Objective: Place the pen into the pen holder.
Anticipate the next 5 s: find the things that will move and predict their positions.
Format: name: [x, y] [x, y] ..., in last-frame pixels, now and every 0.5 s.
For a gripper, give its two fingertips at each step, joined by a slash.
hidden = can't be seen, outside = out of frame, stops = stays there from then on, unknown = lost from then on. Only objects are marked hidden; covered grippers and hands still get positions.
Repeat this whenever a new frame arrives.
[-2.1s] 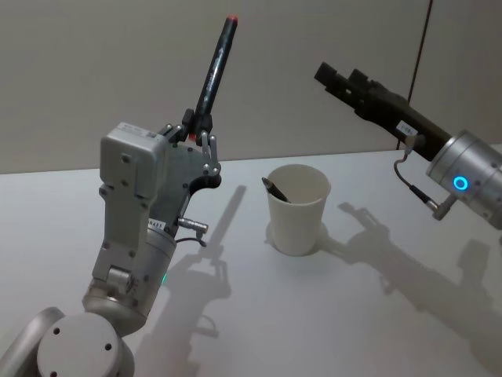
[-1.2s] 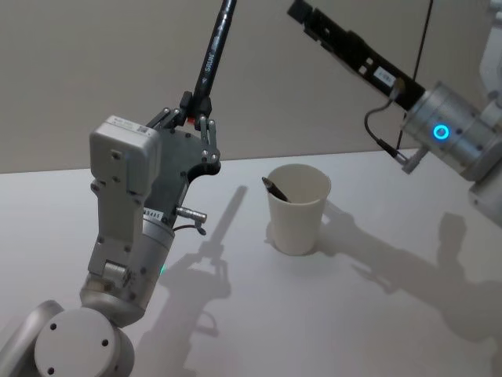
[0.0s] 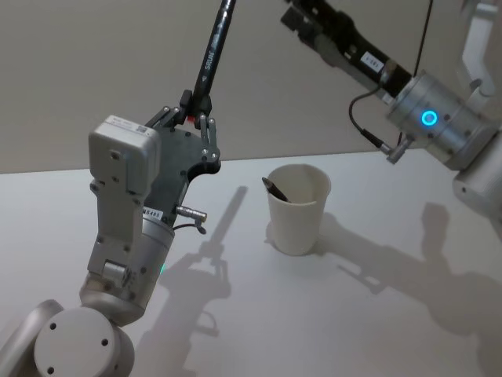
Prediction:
robot's right gripper: outside/[287, 13] [252, 1]/[264, 30] outside/[248, 32] [214, 4]/[226, 40] [198, 5]/[213, 38] [188, 0]/[205, 33] [197, 1]/[213, 33] [204, 5]/[219, 38] [206, 9]/[218, 37] [210, 18]/[215, 31] [213, 23]/[216, 29]

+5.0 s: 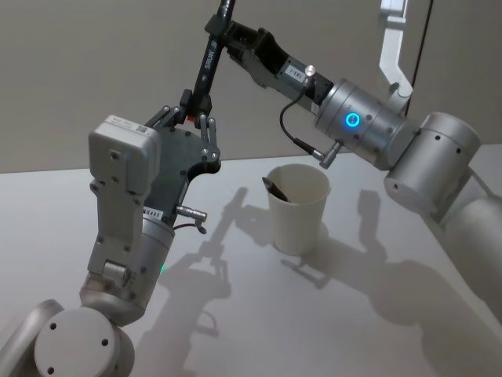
black marker pen with red ends: [212, 54] [212, 54] [212, 54] [231, 32] [257, 15] [285, 38] [313, 61] [334, 75] [334, 66] [326, 81] [314, 103]
robot's left gripper: [191, 98]/[203, 101] [191, 98]/[203, 101] [179, 91]/[218, 102] [165, 88]/[231, 107] [159, 85]/[226, 104] [113, 55]/[184, 76] [96, 45]/[168, 66] [107, 58]/[177, 78] [110, 62]/[180, 82] stops
robot's right gripper: [213, 23]/[216, 29] [213, 23]/[216, 29] [213, 23]/[216, 29] [222, 5]/[225, 11] outside [312, 42]/[316, 43] [328, 68]/[333, 67] [331, 52]/[337, 49] [326, 48]/[334, 42] [320, 65]/[328, 59] [306, 91]/[312, 86]

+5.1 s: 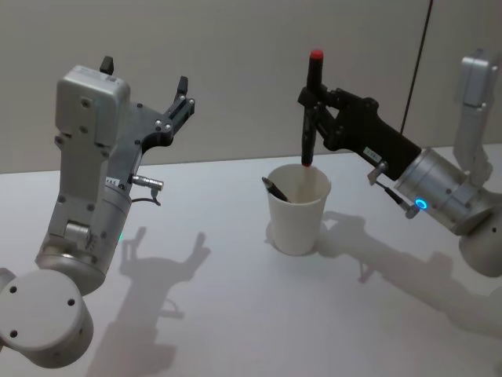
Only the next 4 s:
black marker pen with red ends: [311, 108] [302, 139] [290, 187] [282, 201] stops
robot's left gripper: [111, 63]/[180, 83] [111, 63]/[180, 83] [111, 63]/[180, 83] [111, 63]/[180, 83] [111, 63]/[180, 83] [111, 63]/[180, 83] [114, 65]/[183, 85] [175, 102]/[233, 125] [208, 132]/[258, 157]
robot's right gripper: [304, 92]/[311, 87] [296, 99]/[303, 94] [284, 105]/[304, 91] [279, 106]/[312, 82] [330, 56]/[369, 32] [432, 8]/outside outside [439, 62]/[492, 45] [402, 134]/[455, 116]

